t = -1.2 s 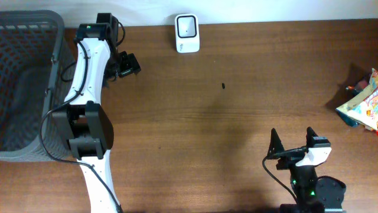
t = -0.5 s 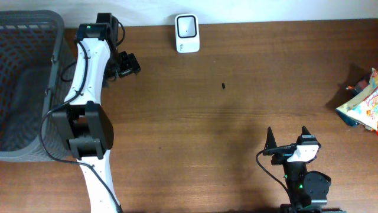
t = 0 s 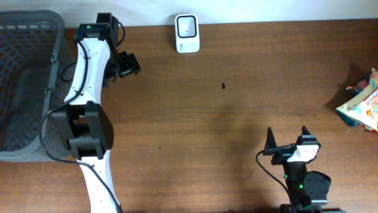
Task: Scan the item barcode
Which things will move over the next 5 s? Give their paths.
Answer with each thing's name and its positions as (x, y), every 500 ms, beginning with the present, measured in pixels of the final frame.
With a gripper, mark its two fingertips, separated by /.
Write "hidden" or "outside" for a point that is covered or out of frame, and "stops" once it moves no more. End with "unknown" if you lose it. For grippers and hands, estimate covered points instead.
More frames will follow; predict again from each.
robot's left gripper: (109, 86)/(134, 74) (107, 83)/(133, 72) (104, 98)/(135, 92) (95, 129)/(129, 131) (84, 136)/(117, 132) stops

